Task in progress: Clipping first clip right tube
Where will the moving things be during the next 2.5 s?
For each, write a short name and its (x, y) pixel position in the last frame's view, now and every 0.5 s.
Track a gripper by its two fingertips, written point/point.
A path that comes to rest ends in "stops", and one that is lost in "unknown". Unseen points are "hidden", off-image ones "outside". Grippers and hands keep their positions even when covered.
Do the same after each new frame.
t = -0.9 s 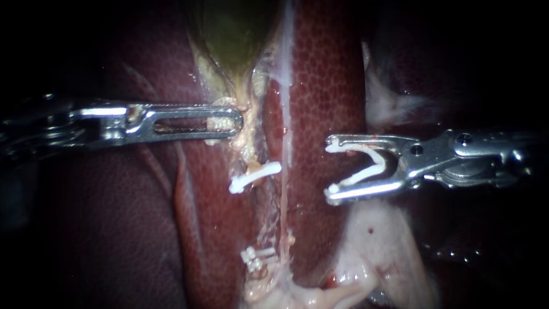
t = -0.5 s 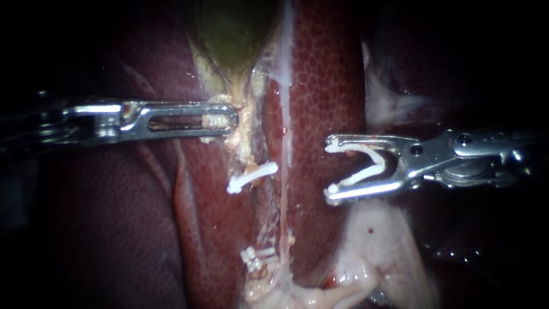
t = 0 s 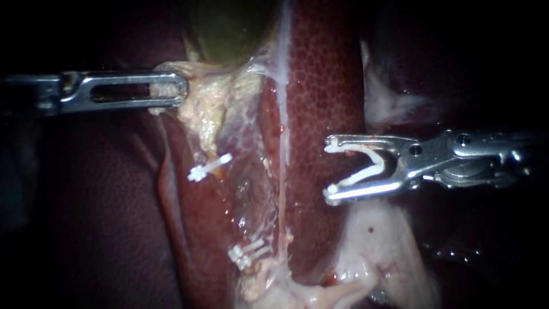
white surgical clip: (356, 167) (341, 179) (309, 204) (285, 224) (273, 232) (269, 232)
right gripper: (326, 140)/(325, 198) (312, 153)/(311, 210) (287, 182)/(283, 230) (265, 205)/(261, 249) (253, 216)/(252, 254) (248, 226)/(249, 239)

